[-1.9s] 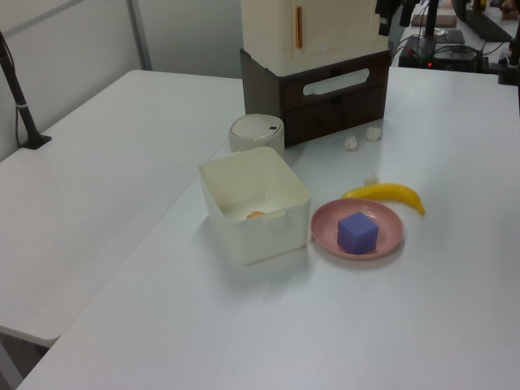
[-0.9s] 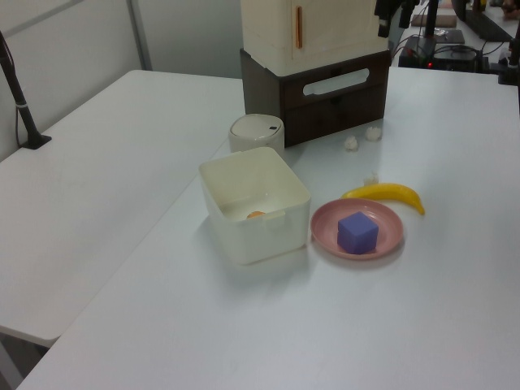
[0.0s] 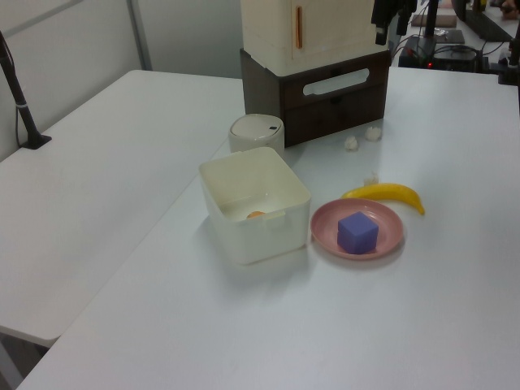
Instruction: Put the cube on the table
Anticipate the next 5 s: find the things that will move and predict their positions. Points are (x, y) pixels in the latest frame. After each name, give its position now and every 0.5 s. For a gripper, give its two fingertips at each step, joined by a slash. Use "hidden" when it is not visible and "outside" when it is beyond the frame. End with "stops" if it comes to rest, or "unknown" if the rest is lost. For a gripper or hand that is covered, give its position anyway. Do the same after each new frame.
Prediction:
purple cube: (357, 233) (357, 233) (357, 233) (357, 233) (357, 233) (357, 233) (357, 232) (353, 225) (352, 218) (357, 211) (359, 206)
pink plate: (357, 228) (357, 228) (357, 228) (357, 228) (357, 228) (357, 228) (357, 228) (362, 223) (368, 218) (371, 214) (371, 214)
gripper: (401, 36)/(382, 45) (394, 53)/(382, 65) (398, 101)/(398, 119) (410, 145)/(419, 166) (401, 185)/(406, 211) (389, 190)/(376, 217) (381, 201)/(355, 224) (372, 224)/(343, 246) (364, 232)/(349, 243) (354, 220)/(340, 228) (366, 197)/(335, 216)

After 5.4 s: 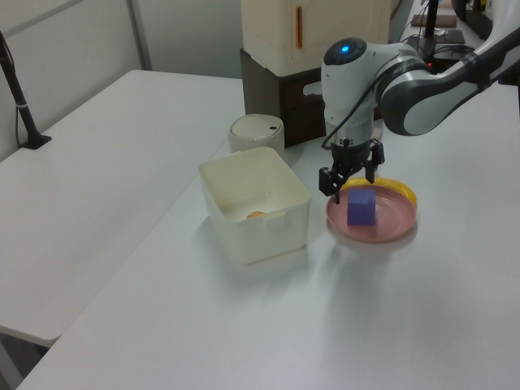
purple cube: (362, 206) (362, 206) (363, 206) (364, 205) (366, 205) (371, 204) (363, 185) (356, 159) (369, 157) stops
gripper: (369, 182)/(337, 201) (381, 178)/(346, 195) (386, 189)/(349, 201) (386, 185)/(349, 196) (389, 190)/(352, 200) (385, 199)/(361, 206) (375, 183)/(353, 189) (368, 154)/(347, 157) (372, 141)/(337, 142) (371, 137)/(336, 138) (380, 107)/(344, 114)

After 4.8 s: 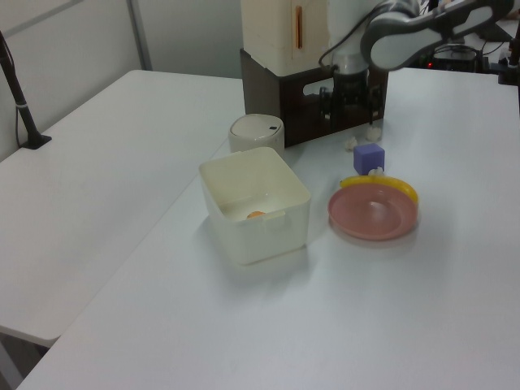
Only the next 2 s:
gripper: (371, 122)/(335, 124) (390, 89)/(359, 103) (408, 43)/(389, 59) (425, 13)/(408, 25) (427, 13)/(410, 23)

